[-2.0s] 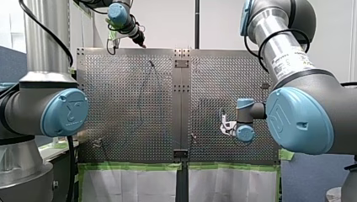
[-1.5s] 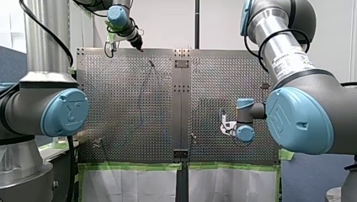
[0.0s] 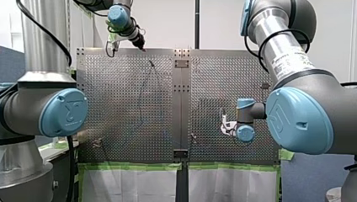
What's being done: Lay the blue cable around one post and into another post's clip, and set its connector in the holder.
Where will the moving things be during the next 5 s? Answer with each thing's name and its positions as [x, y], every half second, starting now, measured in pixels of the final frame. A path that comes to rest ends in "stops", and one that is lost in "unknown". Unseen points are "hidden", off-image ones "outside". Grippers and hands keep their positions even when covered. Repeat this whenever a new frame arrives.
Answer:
blue cable: [168, 131] [168, 131] [168, 131] [168, 131] [168, 131] [168, 131] [169, 128] [169, 125] [170, 122] [169, 120] [169, 118]
robot's left gripper: [143, 44] [153, 37] [162, 59] [169, 83] [178, 107] [185, 130] [189, 133] [184, 124] [183, 129] [182, 134] [182, 133]
robot's right gripper: [241, 124] [240, 124] [240, 125] [241, 124] [240, 124] [240, 121] [235, 123] [226, 114] [225, 109] [220, 112] [215, 104]

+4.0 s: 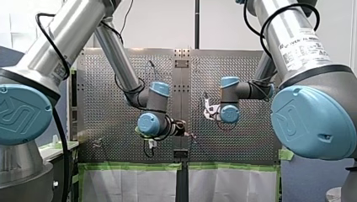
blue cable: [170, 122] [169, 120] [169, 118] [168, 118] [166, 118] [165, 119] [164, 119] [161, 119] [160, 119] [162, 120] [165, 123]
robot's left gripper: [183, 129] [182, 134] [182, 133] [183, 127] [179, 126] [177, 126] [176, 125] [171, 121] [168, 122] [172, 120] [176, 121]
robot's right gripper: [225, 109] [220, 112] [215, 104] [210, 103] [205, 105] [201, 107] [198, 106] [198, 102] [205, 105] [220, 119] [228, 123]

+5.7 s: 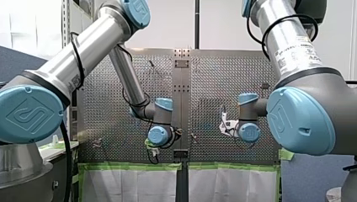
blue cable: [168, 126] [170, 131] [170, 132] [171, 134] [171, 136] [172, 135] [174, 133] stops
robot's left gripper: [178, 134] [178, 139] [179, 142] [179, 142] [179, 145] [180, 143] [183, 140] [181, 138] [181, 140] [179, 138] [179, 138]
robot's right gripper: [240, 126] [235, 134] [235, 136] [235, 137] [238, 135] [242, 135] [242, 135] [243, 134] [243, 133] [244, 133] [244, 142]

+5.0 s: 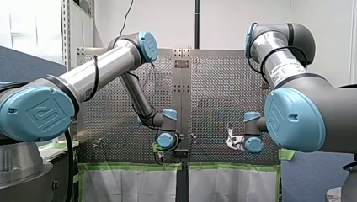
robot's left gripper: [179, 138] [177, 137] [177, 137] [177, 138] [178, 141] [179, 138] [181, 140] [183, 140] [184, 135] stops

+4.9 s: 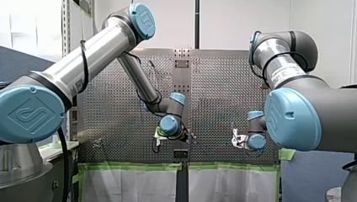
robot's left gripper: [186, 136] [186, 136] [187, 135] [185, 131] [176, 121] [165, 106] [170, 94] [174, 82] [158, 66] [140, 57] [144, 66]

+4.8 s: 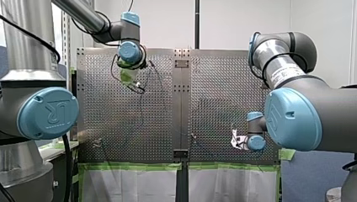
blue cable: [180, 127] [180, 127] [180, 127] [180, 127] [181, 126] [180, 126] [179, 125] [178, 124] [178, 122] [180, 119] [181, 118]
robot's left gripper: [142, 64] [148, 65] [148, 73] [144, 70] [143, 72] [142, 76] stops
robot's right gripper: [248, 143] [248, 143] [247, 143] [247, 143] [249, 143] [250, 137] [249, 129] [246, 114] [246, 94] [248, 82] [256, 69]

